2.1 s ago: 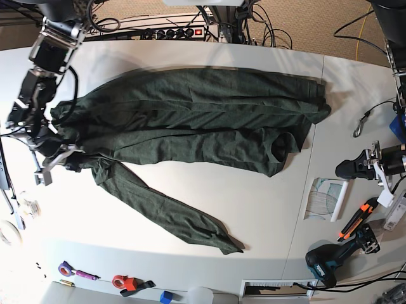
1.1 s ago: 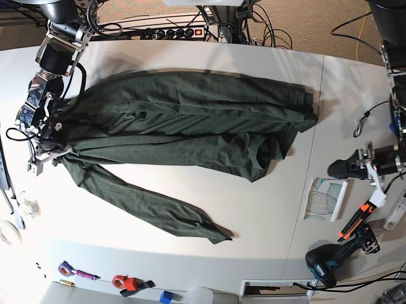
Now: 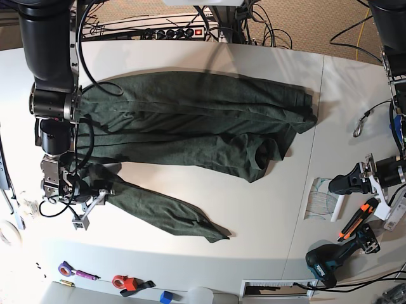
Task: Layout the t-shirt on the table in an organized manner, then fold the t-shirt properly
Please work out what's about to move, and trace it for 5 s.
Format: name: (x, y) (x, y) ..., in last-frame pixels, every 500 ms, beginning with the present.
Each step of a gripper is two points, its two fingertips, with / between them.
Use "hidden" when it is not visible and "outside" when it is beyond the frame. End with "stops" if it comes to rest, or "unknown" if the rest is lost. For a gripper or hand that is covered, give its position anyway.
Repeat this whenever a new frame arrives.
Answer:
robot's left gripper: (338, 195)/(333, 194) (338, 195)/(333, 194) (339, 195)/(333, 194) (339, 195)/(333, 194) (339, 194)/(333, 194) (339, 194)/(333, 194) (339, 195)/(333, 194) (338, 195)/(332, 194) (336, 196)/(330, 195) (317, 199)/(310, 199) (305, 199)/(297, 198)
robot's right gripper: (109, 192)/(95, 192) (100, 194)/(99, 194) (94, 214)/(94, 214) (105, 194)/(95, 195) (109, 189)/(96, 189) (105, 183)/(105, 183) (115, 165)/(114, 165) (149, 125)/(149, 125) (173, 115)/(168, 117) (128, 194)/(113, 196) (146, 207)/(133, 200)

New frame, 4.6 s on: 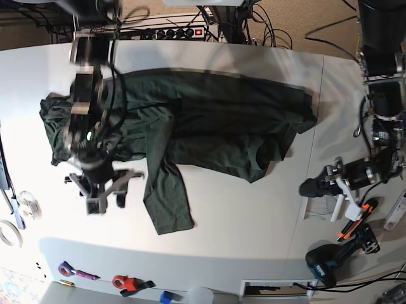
dark green long-sleeve t-shirt: (181, 128) (181, 128) (182, 126) (183, 122) (184, 122) (184, 122) (184, 122) (184, 122) (183, 122) (182, 121) (163, 119)
robot's left gripper: (312, 198)/(305, 198) (305, 199)/(297, 199) (305, 199)/(297, 199) (309, 207)/(301, 206) (317, 206)/(309, 205) (337, 187)/(330, 185) (324, 134)/(314, 128) (296, 131)/(284, 128) (284, 138)/(271, 135) (270, 129)/(268, 128) (230, 144)/(228, 142)
robot's right gripper: (126, 198)/(111, 199) (151, 208)/(138, 201) (164, 204)/(163, 204) (246, 169)/(245, 169) (281, 126)/(271, 141) (160, 202)/(144, 201) (88, 154)/(79, 151) (53, 131)/(46, 127) stops

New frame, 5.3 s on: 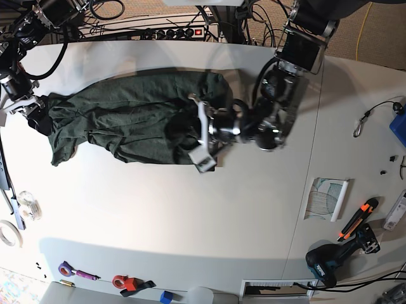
dark green long-sleeve t-shirt: (148, 118) (139, 118) (137, 118) (136, 118) stops
robot's left gripper: (177, 131)/(176, 129) (140, 132)/(139, 129) (135, 142)/(123, 124) (158, 143)/(154, 136) (181, 127)/(181, 127) (125, 96)/(125, 96) (177, 155)/(177, 155) (171, 148)/(171, 148) (147, 159)/(147, 159) (139, 203)/(139, 203) (150, 141)/(150, 141)

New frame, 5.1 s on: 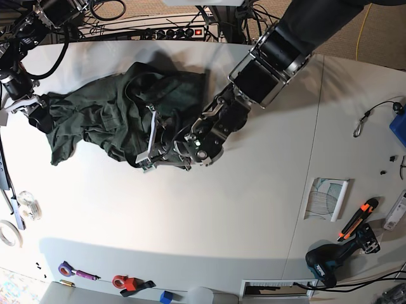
dark green long-sleeve t-shirt: (134, 117) (134, 117) (134, 117) (134, 117) (135, 117) (140, 118) (151, 119) (153, 120) (159, 123) (164, 127) (165, 127)
robot's left gripper: (147, 141)/(147, 141) (117, 141)/(117, 141) (136, 180)/(127, 166) (150, 181)/(141, 168) (165, 182)/(156, 169) (200, 154)/(192, 143) (204, 136)/(197, 127) (204, 133)/(198, 124) (204, 133)/(197, 124) (204, 132)/(198, 124) (203, 127)/(197, 118)
robot's right gripper: (55, 127)/(46, 124) (52, 131)/(44, 127) (14, 152)/(0, 143) (58, 140)/(51, 130) (65, 143)/(65, 142) (85, 151)/(85, 151) (142, 125)/(141, 126) (141, 152)/(140, 152) (176, 160)/(174, 160) (200, 149)/(179, 158) (92, 177)/(75, 169)

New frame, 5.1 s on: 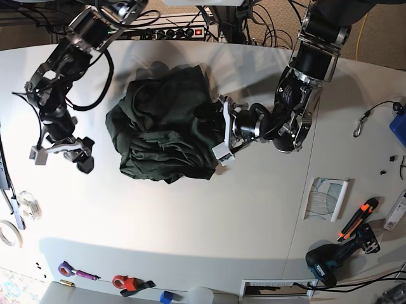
dark green long-sleeve t-shirt: (165, 127) (165, 127) (165, 127) (170, 123) (176, 118) (176, 118) (176, 117) (178, 119) (179, 127) (176, 131) (174, 132)
robot's left gripper: (203, 125)/(197, 117) (202, 126)/(196, 117) (203, 126)/(197, 117) (204, 127)/(197, 118) (204, 132)/(197, 123) (221, 184)/(213, 176) (169, 125)/(169, 124) (167, 100)/(167, 100) (185, 121)/(185, 121) (199, 137)/(199, 137) (179, 142)/(179, 141)
robot's right gripper: (94, 170)/(81, 160) (135, 167)/(125, 159) (138, 166)/(137, 165) (179, 127)/(177, 128) (208, 91)/(201, 98) (218, 104)/(210, 116) (157, 158)/(156, 158) (163, 153)/(163, 153) (162, 133)/(162, 133) (140, 118)/(140, 118) (144, 136)/(144, 136)

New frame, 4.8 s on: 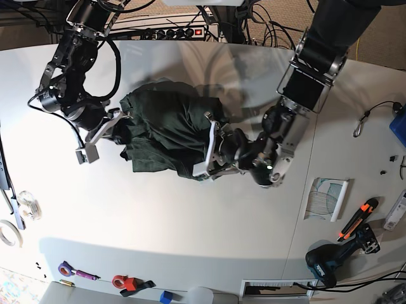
dark green long-sleeve t-shirt: (174, 132) (174, 131) (176, 132) (176, 132) (177, 132) (179, 132) (180, 132) (172, 131) (132, 128) (93, 125) (65, 113)
robot's left gripper: (202, 138)/(201, 138) (177, 154)/(176, 154) (207, 156)/(207, 156) (196, 157)/(196, 157) (198, 126)/(198, 125) (203, 112)/(202, 112) (196, 151)/(196, 151) (268, 186)/(268, 186) (269, 161)/(268, 160) stops
robot's right gripper: (132, 135)/(131, 135) (147, 117)/(147, 117) (131, 111)/(131, 111) (124, 124)/(124, 124) (143, 142)/(143, 142) (141, 181)/(141, 181) (144, 218)/(143, 218) (194, 151)/(194, 151) (155, 135)/(154, 135) (93, 120)/(93, 120) (53, 111)/(53, 111)

